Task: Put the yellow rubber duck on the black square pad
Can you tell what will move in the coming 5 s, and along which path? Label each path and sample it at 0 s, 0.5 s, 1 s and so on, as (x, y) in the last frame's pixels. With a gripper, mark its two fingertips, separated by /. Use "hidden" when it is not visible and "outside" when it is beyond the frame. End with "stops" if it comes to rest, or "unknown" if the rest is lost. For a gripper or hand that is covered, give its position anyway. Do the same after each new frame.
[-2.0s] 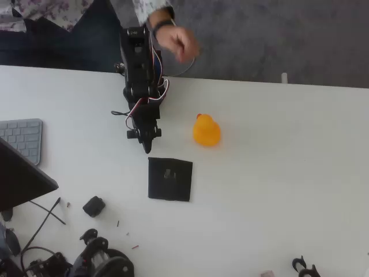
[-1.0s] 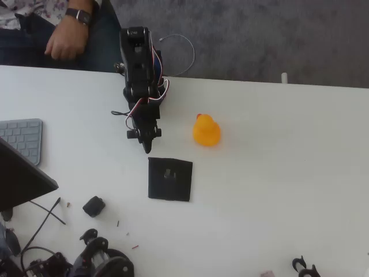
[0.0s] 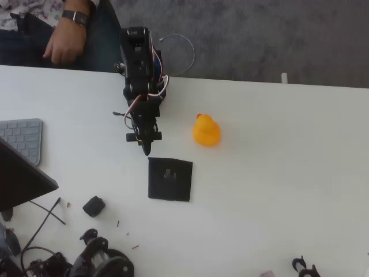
black robot gripper: (146, 154)/(147, 155) (143, 150)/(143, 151) (142, 149)/(142, 150) (141, 155)/(143, 155) (141, 160)/(143, 160) (140, 152)/(144, 152) (141, 146)/(145, 146) (144, 145)/(148, 145) (152, 144)/(157, 143) (184, 131)/(189, 129) (199, 114)/(204, 112)

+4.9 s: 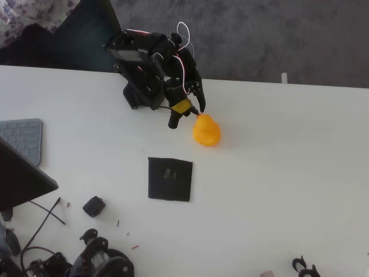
yellow rubber duck: (206, 130) (206, 130) (206, 130) (206, 130) (206, 130) (206, 130) (205, 131) (204, 132) (210, 139) (204, 155) (187, 168)
black robot gripper: (198, 114)/(202, 112) (200, 118)/(209, 114) (202, 122)/(216, 115) (204, 126)/(223, 117) (195, 125)/(217, 114) (194, 129)/(217, 117) (196, 131)/(217, 121) (196, 132)/(212, 124) (201, 138)/(218, 131) (193, 153)/(212, 148) (176, 163)/(196, 162)

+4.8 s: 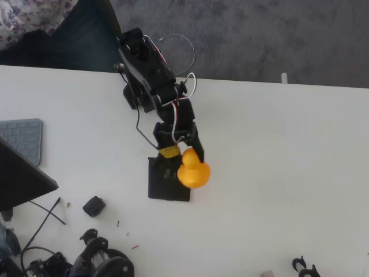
yellow rubber duck: (193, 168) (179, 168) (164, 168) (165, 170) (174, 172) (171, 173) (167, 178) stops
black robot gripper: (182, 164)/(202, 162) (168, 161)/(188, 163) (155, 159)/(173, 164) (156, 160)/(174, 166) (164, 163)/(182, 170) (162, 164)/(180, 171) (159, 169)/(178, 176) (157, 162)/(181, 168) (154, 148)/(176, 151) (140, 143)/(152, 148) (127, 146)/(128, 156)

